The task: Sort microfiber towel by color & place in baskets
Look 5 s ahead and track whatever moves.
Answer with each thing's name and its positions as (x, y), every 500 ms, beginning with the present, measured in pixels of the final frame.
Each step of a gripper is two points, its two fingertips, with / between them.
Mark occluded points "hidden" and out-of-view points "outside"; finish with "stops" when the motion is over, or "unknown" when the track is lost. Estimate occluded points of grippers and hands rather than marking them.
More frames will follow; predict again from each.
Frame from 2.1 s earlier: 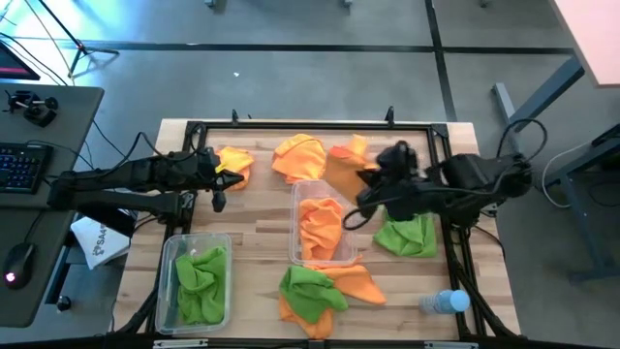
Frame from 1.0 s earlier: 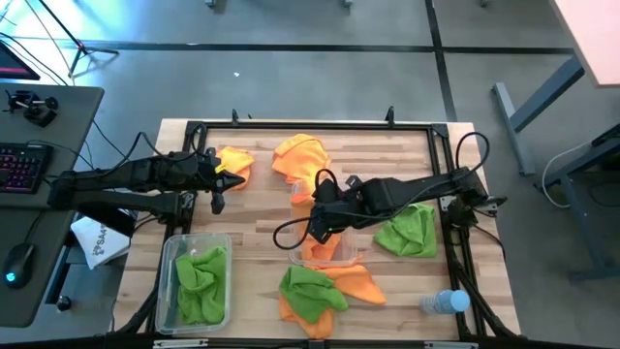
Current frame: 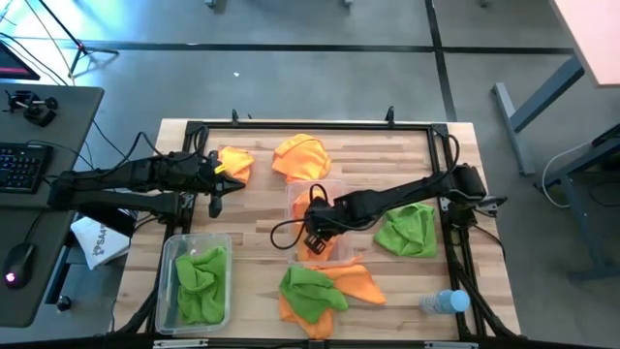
orange microfiber towel: (231, 168) (231, 168) (231, 168) (231, 168) (231, 168) (231, 168) (231, 168) (228, 168) (227, 165) (231, 157) (257, 146)
robot's left gripper: (245, 186)/(245, 186) (243, 187)/(243, 187) (244, 187)/(244, 187) (246, 160)/(248, 164) (240, 152)/(244, 154) (241, 167)/(244, 171) (235, 162)/(239, 166) (231, 165)/(234, 168) (230, 155)/(230, 155) (212, 120)/(212, 120) (254, 114)/(254, 114)
robot's right gripper: (317, 230)/(319, 228) (316, 224)/(322, 217) (339, 211)/(339, 211) (376, 199)/(376, 199) (398, 188)/(398, 188) (403, 185)/(403, 185) (403, 186)/(403, 186) (403, 186)/(403, 186) (403, 186)/(403, 186) (404, 179)/(404, 179) (402, 178)/(402, 178)

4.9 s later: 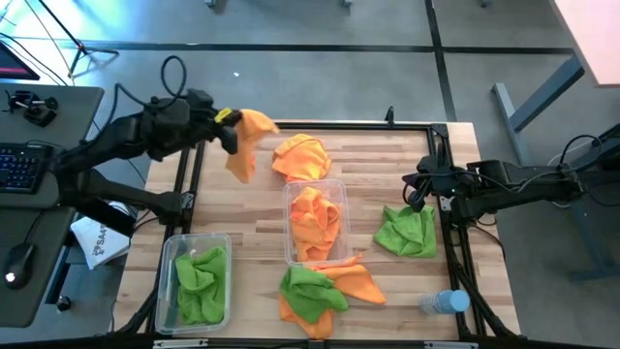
orange microfiber towel: (248, 142) (295, 163) (314, 200) (319, 207) stops
robot's left gripper: (244, 113)/(244, 113) (286, 127)/(286, 127) (320, 165)/(320, 165) (316, 187)/(316, 187) (317, 185)/(317, 185) (311, 217)/(311, 217) (314, 231)/(314, 231) (318, 232)/(318, 232) (317, 229)/(319, 232) (317, 216)/(320, 219) (301, 205)/(303, 210)
robot's right gripper: (402, 178)/(402, 178) (402, 178)/(402, 178) (403, 176)/(403, 176) (403, 176)/(403, 176) (403, 176)/(403, 176) (402, 178)/(402, 178) (402, 179)/(402, 179) (401, 181)/(401, 181) (401, 185)/(401, 185) (401, 185)/(401, 185) (391, 190)/(392, 188)

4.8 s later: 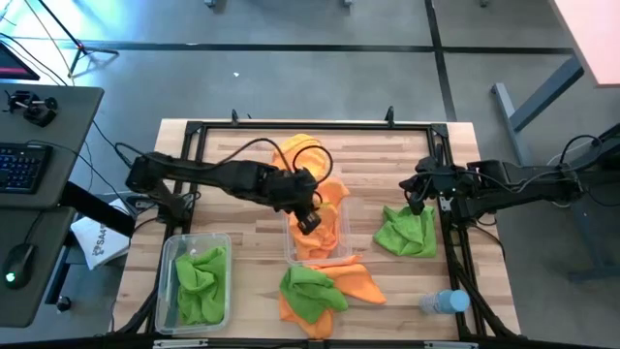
green microfiber towel: (408, 232) (408, 232) (408, 232) (410, 233) (405, 214) (396, 184) (387, 158) (365, 160) (359, 161) (351, 168) (320, 180)
robot's left gripper: (312, 204)/(315, 208) (288, 206)/(290, 211) (265, 200)/(267, 205) (260, 198)/(262, 203) (265, 198)/(267, 202) (281, 191)/(283, 196) (309, 178)/(312, 188) (338, 164)/(343, 176) (350, 164)/(354, 175) (351, 163)/(351, 163) (311, 128)/(311, 128)
robot's right gripper: (399, 185)/(399, 185) (383, 207)/(387, 202) (397, 224)/(406, 219) (398, 241)/(404, 235) (411, 229)/(411, 229) (408, 181)/(408, 181) (400, 165)/(400, 165) (372, 169)/(372, 169) (369, 167)/(369, 167) (369, 167)/(372, 161) (382, 164)/(387, 156)

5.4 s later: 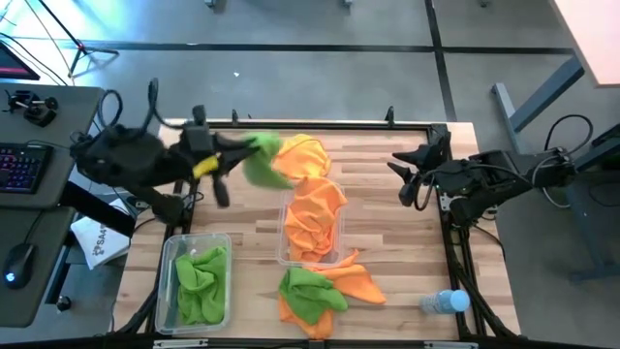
green microfiber towel: (264, 161) (246, 248) (209, 265) (201, 274) (192, 284) stops
robot's left gripper: (260, 144)/(260, 144) (227, 208)/(227, 208) (167, 274)/(167, 274) (104, 287)/(104, 287) (182, 259)/(182, 259) (186, 278)/(186, 278) (202, 280)/(202, 280) (208, 289)/(208, 289) (201, 288)/(202, 295) (189, 288)/(189, 294) (221, 241)/(222, 247)
robot's right gripper: (388, 163)/(392, 156) (389, 160)/(394, 153) (391, 158)/(396, 151) (392, 154)/(398, 148) (392, 154)/(398, 148) (394, 153)/(401, 147) (396, 151)/(403, 146) (397, 151)/(403, 146) (397, 151)/(403, 146) (398, 149)/(404, 143) (389, 152)/(395, 147)

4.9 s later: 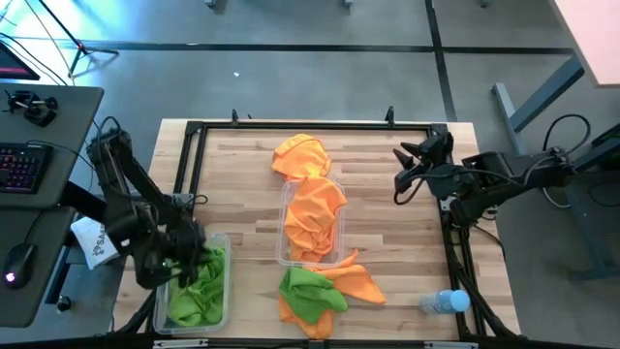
robot's left gripper: (211, 255)/(212, 261) (240, 203)/(242, 209) (264, 171)/(267, 177) (263, 161)/(266, 166) (264, 157)/(268, 160) stops
robot's right gripper: (394, 150)/(400, 145) (364, 166)/(371, 162) (335, 153)/(341, 149) (316, 136)/(320, 130) (308, 139)/(311, 134) (305, 144)/(310, 141) (304, 144)/(308, 140) (299, 139)/(302, 136) (299, 135)/(299, 135) (296, 127)/(296, 127) (301, 135)/(302, 134)

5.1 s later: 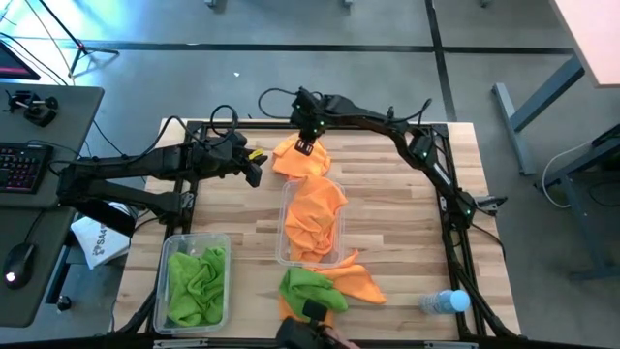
orange microfiber towel: (301, 158) (301, 158) (301, 157) (301, 154) (299, 138) (297, 122) (307, 138) (316, 155) (315, 171) (311, 188) (308, 201)
robot's left gripper: (263, 153)/(267, 157) (263, 153)/(267, 157) (263, 153)/(267, 157) (263, 153)/(267, 157) (263, 153)/(266, 157) (259, 152)/(262, 157) (255, 160)/(258, 165) (253, 167)/(255, 171) stops
robot's right gripper: (302, 140)/(303, 138) (297, 144)/(300, 136) (294, 141)/(297, 135) (294, 140)/(294, 140) (296, 123)/(296, 123) (312, 91)/(312, 91) (318, 85)/(318, 85) (333, 116)/(333, 116) (344, 145)/(344, 145) (329, 165)/(329, 165) (313, 178)/(313, 178)

